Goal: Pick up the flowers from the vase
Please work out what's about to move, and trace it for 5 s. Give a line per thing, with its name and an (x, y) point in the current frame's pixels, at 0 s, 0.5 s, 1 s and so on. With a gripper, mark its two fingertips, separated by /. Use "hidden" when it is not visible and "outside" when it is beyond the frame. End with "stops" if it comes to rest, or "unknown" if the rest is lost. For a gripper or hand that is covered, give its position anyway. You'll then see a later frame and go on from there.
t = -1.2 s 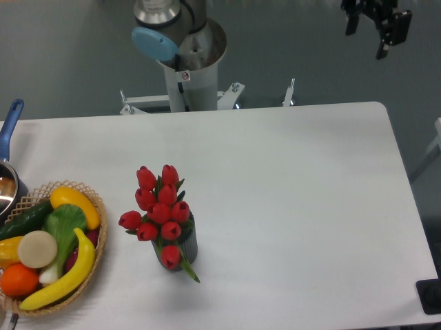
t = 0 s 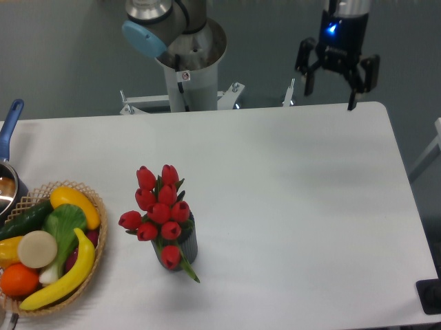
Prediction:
red tulip bouquet: (160, 214) (160, 214) (160, 214) (160, 214) (160, 214) (160, 214) (159, 214) (158, 214) (156, 216) (153, 216) (151, 208)
gripper: (349, 109)/(309, 96) (311, 148)/(271, 133) (249, 176)/(215, 153) (216, 193)/(185, 165) (206, 211)/(176, 180) (195, 226)/(167, 194) (184, 227)/(158, 194) (179, 229)/(154, 196) (172, 228)/(157, 210) (170, 227)/(159, 213) (167, 223)/(155, 208)

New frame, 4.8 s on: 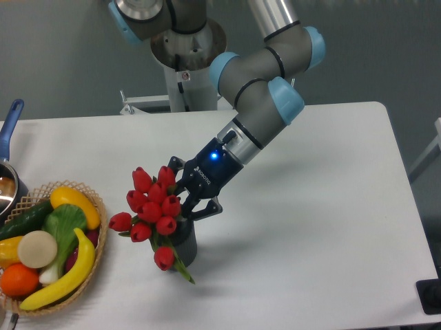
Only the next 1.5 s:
red tulip bouquet: (152, 214) (151, 201) (147, 174) (160, 148)
gripper: (168, 225)/(157, 210) (166, 214)/(153, 199) (161, 191)/(146, 175) (171, 172)/(153, 156)

